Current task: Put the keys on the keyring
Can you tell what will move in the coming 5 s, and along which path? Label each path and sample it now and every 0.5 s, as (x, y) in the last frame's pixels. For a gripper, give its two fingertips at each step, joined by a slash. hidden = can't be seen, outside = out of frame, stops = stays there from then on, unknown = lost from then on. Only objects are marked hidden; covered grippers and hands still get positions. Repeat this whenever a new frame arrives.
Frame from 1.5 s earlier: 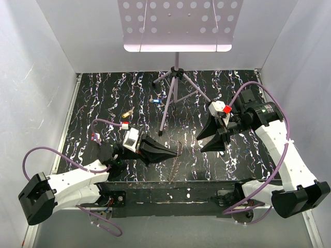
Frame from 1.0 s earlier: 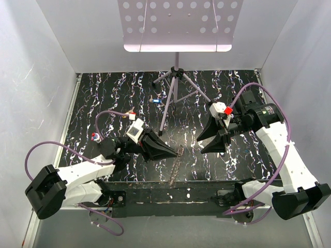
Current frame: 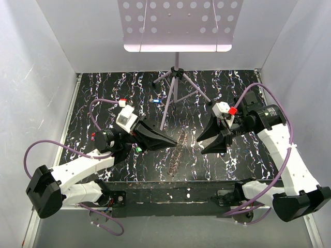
large metal keyring: (177, 154) (178, 152) (179, 151) (179, 149) (180, 148) (180, 147) (183, 148) (187, 143) (187, 156) (186, 147) (185, 146)
robot's left gripper: (177, 142)/(176, 143) (177, 134)/(177, 135) (183, 133)/(183, 135) (183, 136)/(183, 137) (181, 134)/(181, 135) (182, 134)/(183, 135) (181, 133)/(182, 140) (171, 126)/(178, 148) (176, 130)/(180, 147) (181, 135)/(183, 146) (183, 134)/(184, 140)
robot's right gripper: (201, 152)/(196, 140) (202, 151)/(198, 139) (198, 137)/(194, 127) (188, 135)/(185, 130) (186, 136)/(184, 131) (183, 135)/(183, 135) (184, 137)/(184, 137) (190, 135)/(190, 135) (189, 143)/(189, 143) (186, 138)/(186, 138) (186, 138)/(186, 138)

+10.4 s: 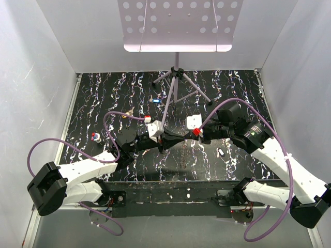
large metal keyring: (184, 150) (177, 146) (173, 149) (172, 155) (170, 157) (168, 158) stops
robot's left gripper: (184, 137)/(185, 138) (178, 136)/(178, 137) (171, 137)/(172, 138) (169, 145)/(170, 146) (166, 148)/(166, 149) stops
robot's right gripper: (184, 138)/(184, 138) (186, 135)/(186, 126) (201, 131)/(203, 123) (216, 139)/(221, 133) (224, 135)/(229, 132) (219, 145)/(224, 143) (220, 144)/(224, 144) (219, 141)/(223, 142) (220, 141)/(224, 140) (218, 145)/(222, 144) (218, 146)/(220, 145)

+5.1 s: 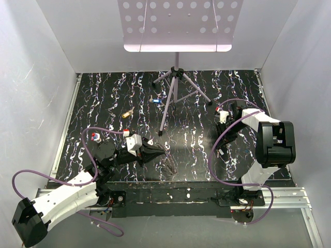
large metal keyring: (167, 159) (166, 159) (166, 159) (170, 155) (182, 151) (187, 162) (189, 161) (192, 160) (194, 159) stops
black-tagged key: (221, 152) (221, 152) (221, 152) (218, 146) (211, 143) (209, 159) (207, 158) (206, 157) (204, 156) stops
robot's left gripper: (165, 150)/(165, 151) (165, 150)/(165, 151) (165, 150)/(165, 151) (167, 146)/(167, 148) (180, 142)/(180, 144) (188, 150)/(188, 151) (192, 150)/(191, 152) (195, 150)/(195, 151) stops
robot's right gripper: (218, 146)/(220, 146) (218, 147)/(219, 146) (218, 147)/(218, 147) (218, 135)/(218, 135) (213, 145)/(213, 145) (209, 156)/(209, 156) (207, 153)/(207, 153) (206, 154)/(206, 154) (204, 152)/(204, 152) stops

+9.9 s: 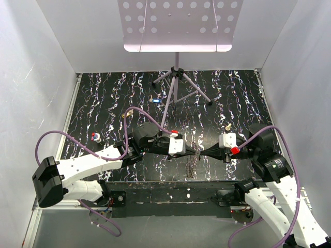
robot's left gripper: (196, 153)/(196, 154) (196, 153)/(196, 154) (196, 152)/(196, 153) (195, 153)/(195, 155) (195, 153)/(195, 154) (195, 153)/(195, 154) (195, 153)/(194, 154) (194, 151)/(194, 153) (194, 150)/(193, 151) (194, 150)/(193, 151) (188, 148)/(188, 149)

